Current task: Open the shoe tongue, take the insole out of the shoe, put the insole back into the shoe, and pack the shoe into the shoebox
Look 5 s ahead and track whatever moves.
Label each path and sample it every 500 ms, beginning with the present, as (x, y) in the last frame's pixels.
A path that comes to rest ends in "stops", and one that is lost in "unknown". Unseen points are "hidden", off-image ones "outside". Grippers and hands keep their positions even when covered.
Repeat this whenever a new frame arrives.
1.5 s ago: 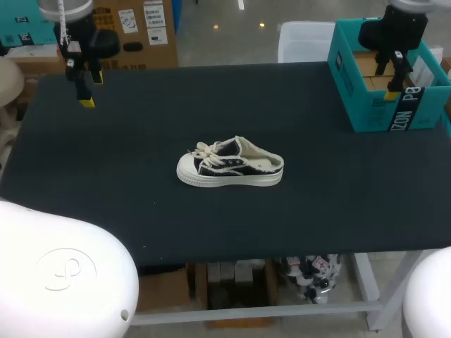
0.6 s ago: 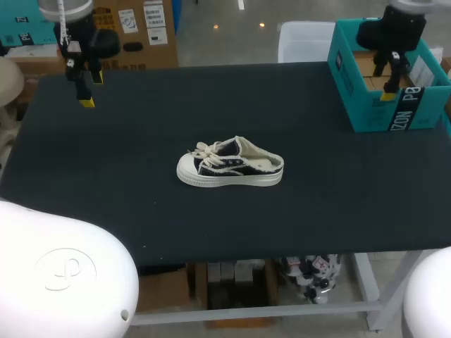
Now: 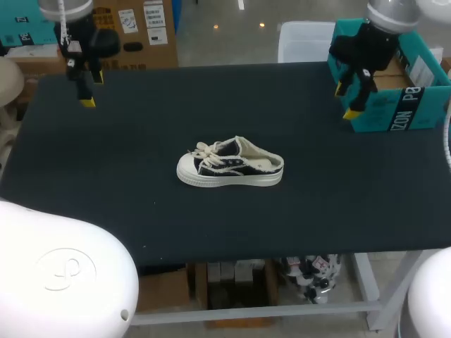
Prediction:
robot's left gripper: (96, 89) (112, 86) (126, 92) (127, 97) (139, 100) (155, 103) (160, 105) (164, 107) (169, 107) (184, 108) (201, 107)
robot's right gripper: (345, 102) (318, 123) (303, 138) (300, 146) (293, 153) (286, 156) (278, 163) (271, 169) stops

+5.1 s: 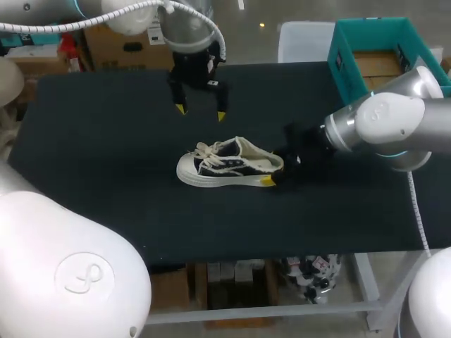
robot's left gripper: (202, 109) (225, 119) (233, 131) (232, 139) (232, 139) (227, 139) (199, 143) (187, 143) (200, 122) (217, 111) (230, 113)

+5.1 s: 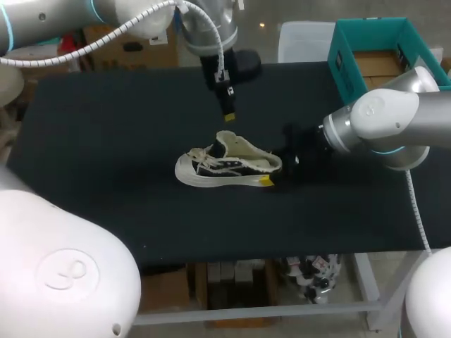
robot's left gripper: (231, 114) (236, 130) (236, 147) (235, 162) (233, 167) (232, 170) (233, 175) (233, 175) (231, 173) (230, 171) (230, 168)

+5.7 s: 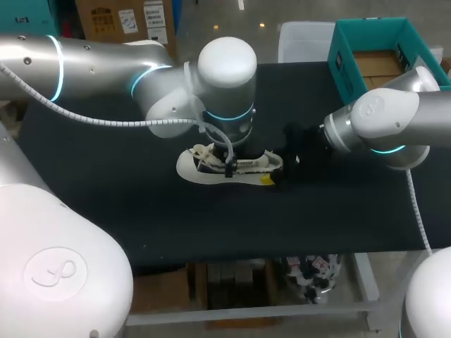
blue and white insole: (231, 165) (232, 163) (236, 158) (241, 152) (247, 142) (250, 131) (252, 118) (249, 104) (232, 100) (206, 104) (180, 108)
robot's left gripper: (231, 164) (234, 161) (239, 146) (240, 142) (243, 132) (245, 124) (241, 111) (239, 96) (220, 94) (190, 97) (164, 106)
robot's right gripper: (268, 170) (268, 169) (269, 169) (268, 169) (269, 170) (268, 170) (268, 170) (273, 165) (285, 137) (268, 127) (250, 129)

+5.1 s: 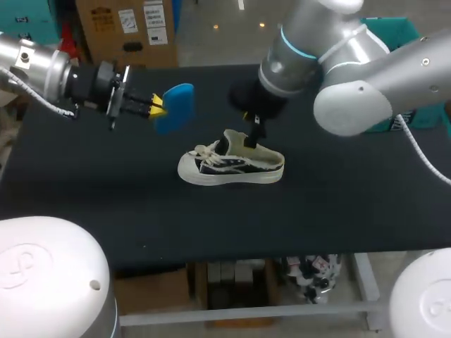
black and white canvas shoe: (230, 161) (230, 161) (230, 161) (236, 154) (249, 144) (249, 148) (250, 156) (243, 157) stops
blue and white insole: (175, 109) (165, 111) (163, 113) (168, 115) (180, 111) (185, 109) (199, 114) (201, 116) (200, 118) (204, 124) (211, 136)
robot's left gripper: (162, 107) (153, 109) (150, 113) (155, 113) (168, 107) (173, 105) (187, 108) (189, 109) (189, 111) (194, 117) (196, 128)
robot's right gripper: (248, 130) (242, 135) (241, 142) (245, 136) (260, 128) (262, 133) (265, 145) (258, 149) (255, 150) (267, 145) (284, 147)

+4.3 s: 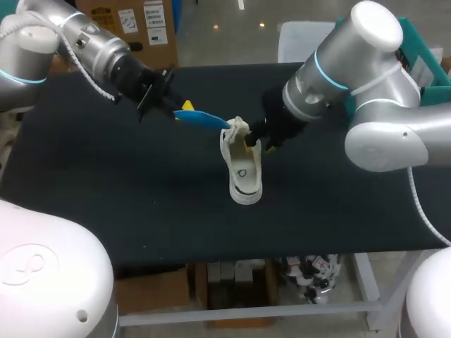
blue and white insole: (202, 120) (208, 131) (215, 143) (222, 153) (227, 156) (231, 158) stops
robot's left gripper: (191, 114) (194, 123) (203, 139) (213, 143) (218, 147) (223, 149) (223, 151) (225, 151) (224, 151) (224, 151) (221, 146)
robot's right gripper: (260, 147) (280, 146) (283, 144) (289, 143) (282, 147) (276, 154) (265, 157) (257, 159) (253, 158) stops

